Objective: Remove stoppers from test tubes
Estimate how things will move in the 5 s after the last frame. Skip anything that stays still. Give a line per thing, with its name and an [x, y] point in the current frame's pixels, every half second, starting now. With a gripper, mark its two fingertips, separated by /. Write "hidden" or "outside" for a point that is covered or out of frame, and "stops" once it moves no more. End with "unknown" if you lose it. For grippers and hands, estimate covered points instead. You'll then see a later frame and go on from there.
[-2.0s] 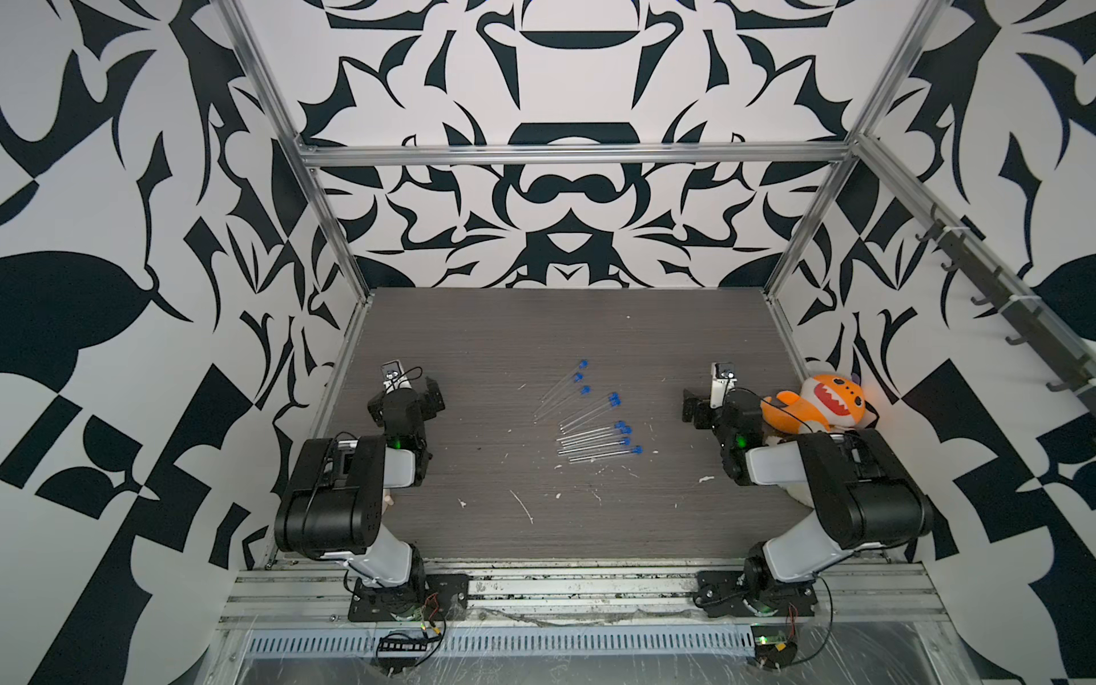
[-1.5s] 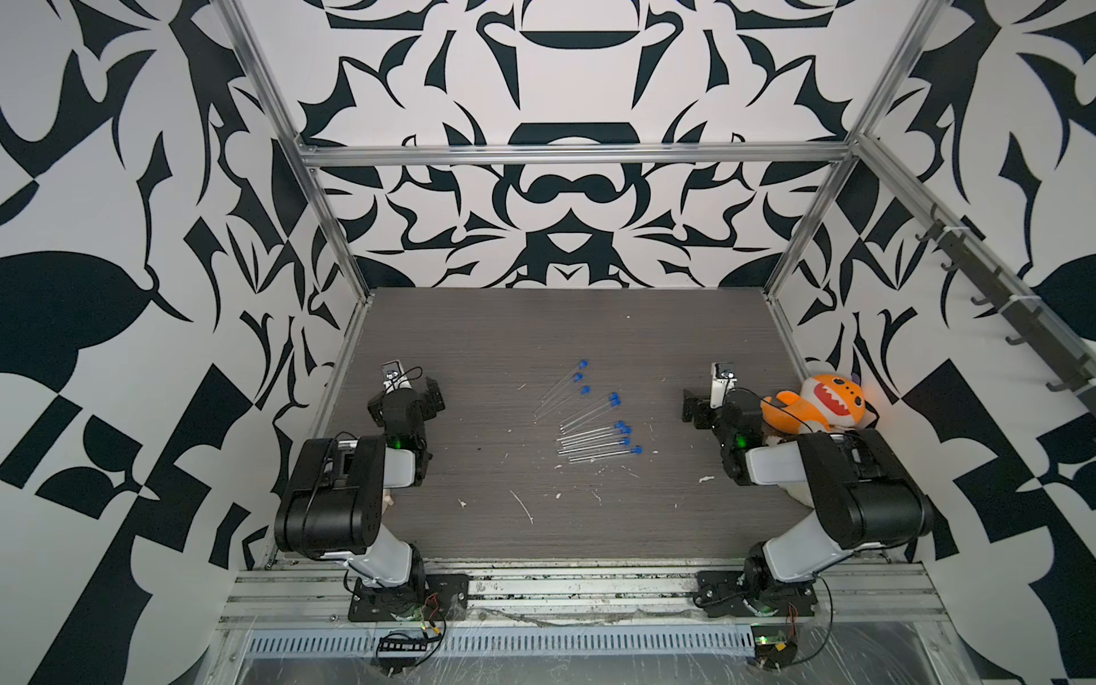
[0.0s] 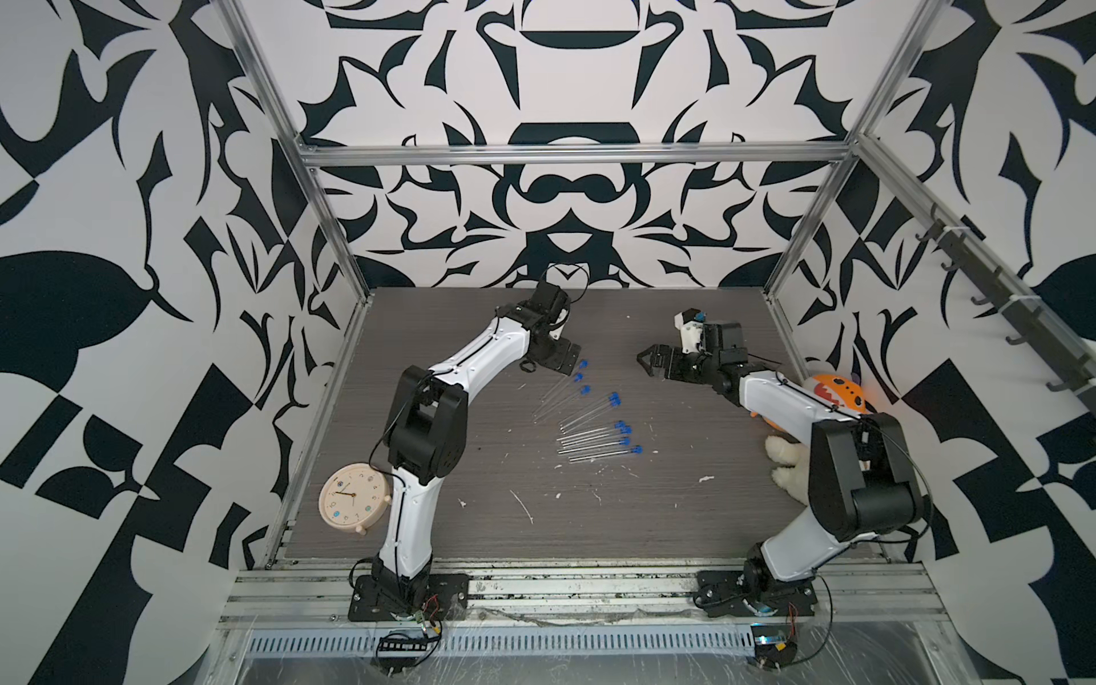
clear test tube: [551, 378] [551, 378] [551, 378] [553, 379] [555, 380] [556, 380] [557, 381] [558, 382] [558, 382] [563, 373] [573, 366]
blue stopper: [582, 363] [582, 363] [582, 363] [583, 363] [584, 363] [584, 363] hidden hidden hidden hidden [596, 344]
left gripper: [528, 365]/[563, 375] [533, 370]/[563, 380] [539, 376]/[563, 385] [543, 380]/[565, 388] [546, 382]/[567, 390] [549, 386]/[567, 393] [552, 387]/[566, 393] [556, 387]/[564, 391] [557, 387]/[563, 390] [559, 378]/[566, 381] [567, 370]/[574, 374]

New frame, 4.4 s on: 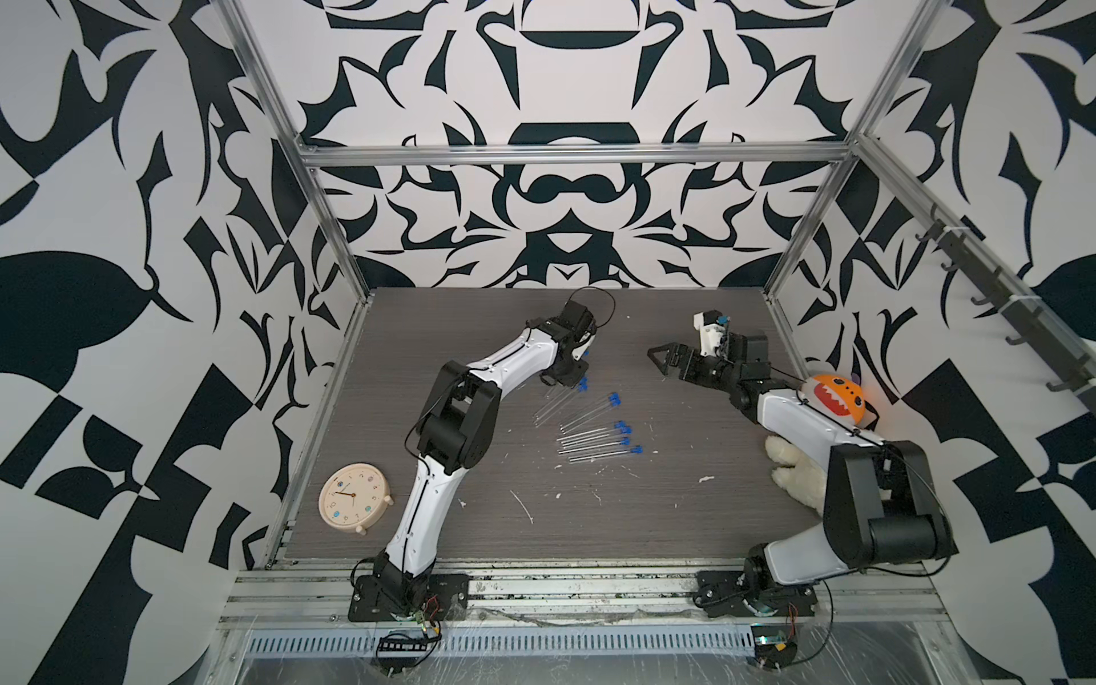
clear test tube: [562, 375] [570, 363] [586, 377] stops
left gripper: [558, 380]/[565, 384] [563, 368]/[570, 372] [581, 378]/[587, 382] stops
right gripper: [647, 351]/[663, 373] [634, 356]/[652, 378] [606, 354]/[623, 377] [604, 352]/[622, 374] [603, 349]/[620, 371] [601, 346]/[618, 368] [602, 346]/[617, 367] [603, 346]/[617, 365] [604, 347]/[612, 359] stops

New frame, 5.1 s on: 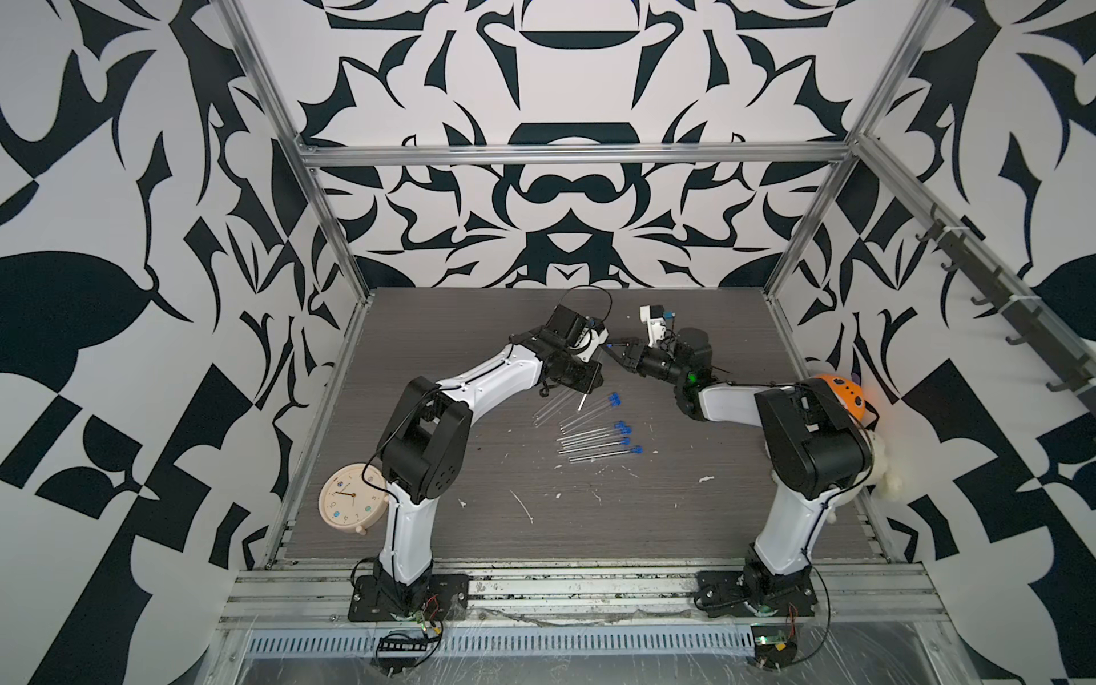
clear test tube: [592, 380] [594, 381] [595, 381] [589, 389] [570, 397] [548, 391] [527, 385] stops
blue stopper: [608, 349] [610, 349] [612, 349] [619, 340] [628, 327] hidden hidden hidden [637, 387] stops
left gripper: [589, 378]/[596, 382] [590, 380]/[597, 383] [592, 381]/[599, 385] [586, 388]/[593, 391] [569, 394]/[576, 398] [548, 387]/[554, 391] [527, 380]/[533, 383] [521, 380]/[531, 383] [514, 375]/[534, 382] [531, 383]/[555, 393] [540, 395]/[560, 403]
right gripper: [605, 346]/[608, 353] [607, 346]/[610, 353] [610, 346]/[612, 353] [617, 337]/[619, 344] [627, 333]/[631, 339] [633, 355]/[637, 362] [639, 377]/[643, 384] [639, 381]/[644, 389] [637, 366]/[645, 381] [630, 372]/[643, 390] [623, 368]/[640, 389]

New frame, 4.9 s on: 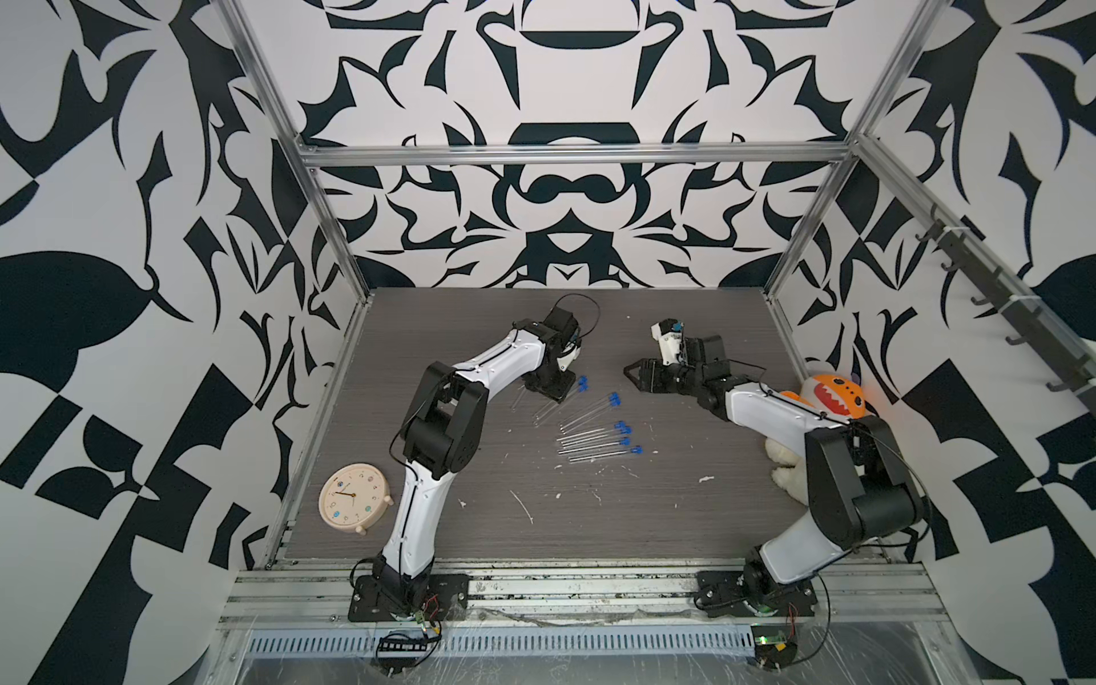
clear test tube: [558, 401] [553, 396] [555, 396] [558, 396] [560, 396] [570, 391] [578, 390] stops
blue stopper: [582, 380] [581, 378] [581, 376] [581, 374] [581, 372] [589, 364] [597, 360] stops
left gripper: [539, 394]/[560, 402] [543, 397]/[560, 404] [547, 396]/[561, 402] [552, 395]/[562, 400] [557, 394]/[563, 397] [566, 389]/[573, 392] [575, 385]/[582, 389] [581, 386]/[588, 389] stops
right gripper: [623, 368]/[641, 389] [622, 366]/[639, 389] [623, 365]/[640, 386] [624, 363]/[641, 384] [625, 361]/[642, 382] [614, 358]/[634, 380] [604, 357]/[624, 378] [598, 357]/[617, 376] [599, 355]/[613, 370] [600, 354]/[609, 366] [601, 354]/[606, 363]

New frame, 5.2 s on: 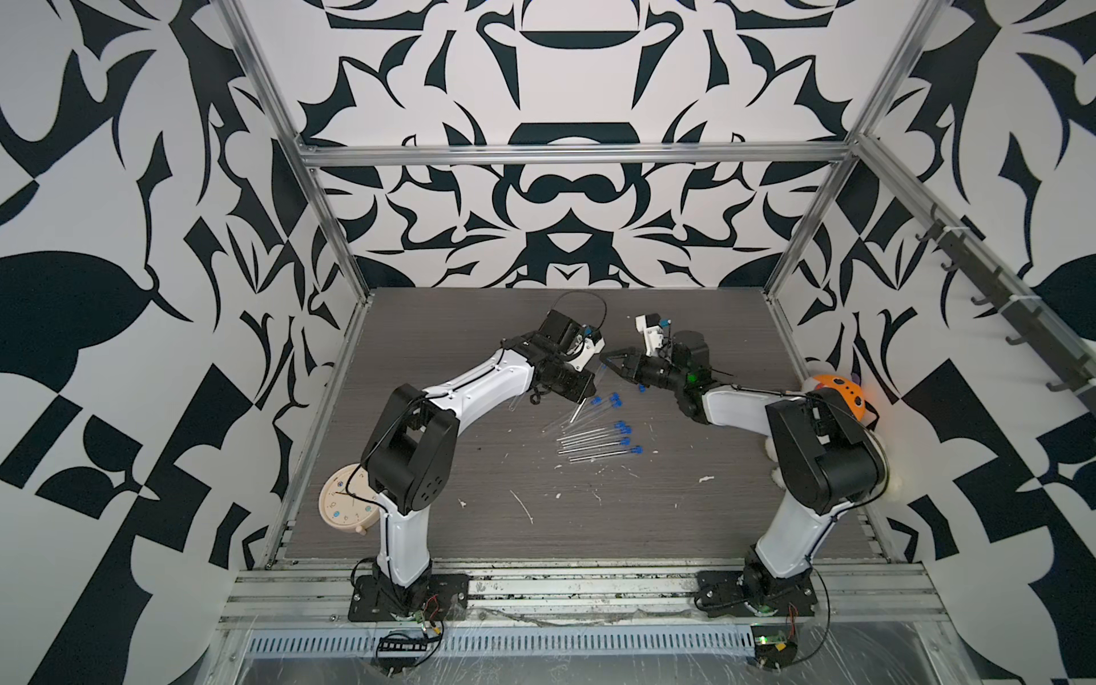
clear test tube: [586, 392] [586, 391] [586, 389] [586, 387] [580, 396] [566, 399] [557, 384] [546, 387] stops
blue stopper: [605, 358] [605, 357] [605, 356] [605, 354] [615, 339] hidden hidden hidden hidden [650, 384] [647, 382]
left gripper: [584, 389]/[591, 392] [583, 389]/[590, 392] [582, 388]/[589, 392] [583, 387]/[589, 390] [577, 395]/[584, 398] [564, 395]/[571, 398] [555, 382]/[562, 385] [546, 384]/[553, 387] [546, 384]/[553, 387] [539, 385]/[557, 391] [539, 386]/[560, 393]
right gripper: [601, 354]/[605, 361] [601, 353]/[605, 360] [602, 352]/[605, 359] [603, 351]/[607, 358] [611, 336]/[615, 342] [632, 345]/[635, 352] [654, 384]/[658, 390] [652, 380]/[656, 387] [652, 380]/[658, 389] [658, 372]/[667, 385] [665, 362]/[674, 377]

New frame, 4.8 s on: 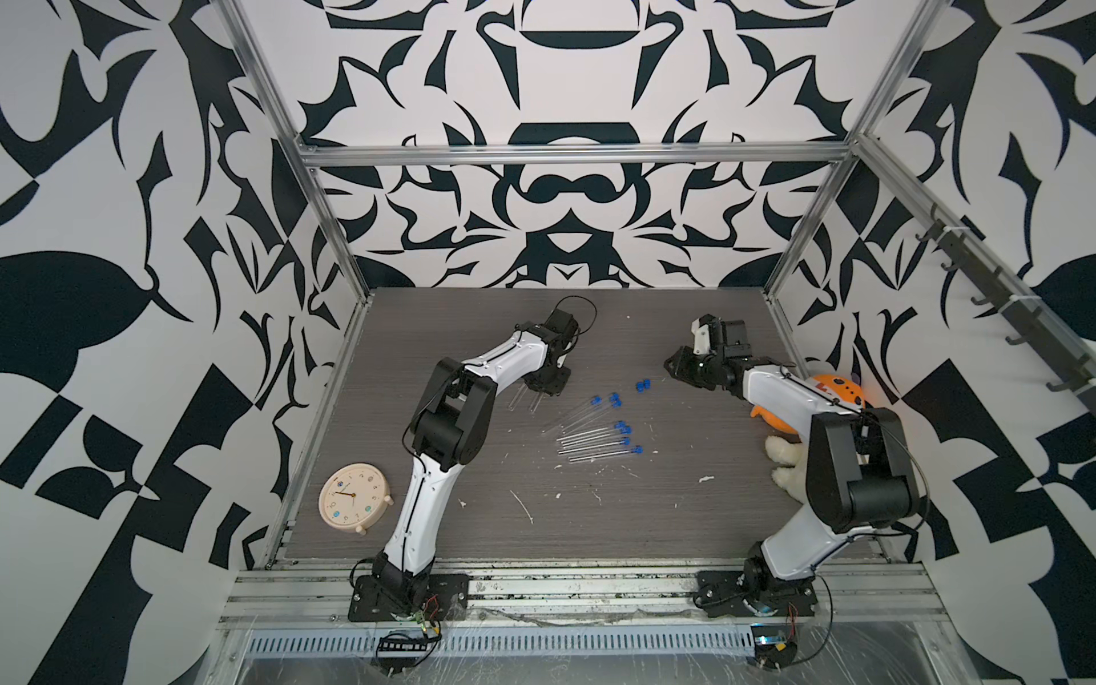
left gripper: [536, 387]/[557, 394] [543, 384]/[565, 392] [555, 402]/[579, 413] [555, 408]/[577, 418] [557, 408]/[578, 417] [556, 410]/[576, 419] [550, 410]/[571, 420] stops
right gripper: [664, 361]/[673, 377] [666, 363]/[675, 378] [628, 380]/[647, 399] [634, 375]/[651, 396] [636, 374]/[653, 395] stops

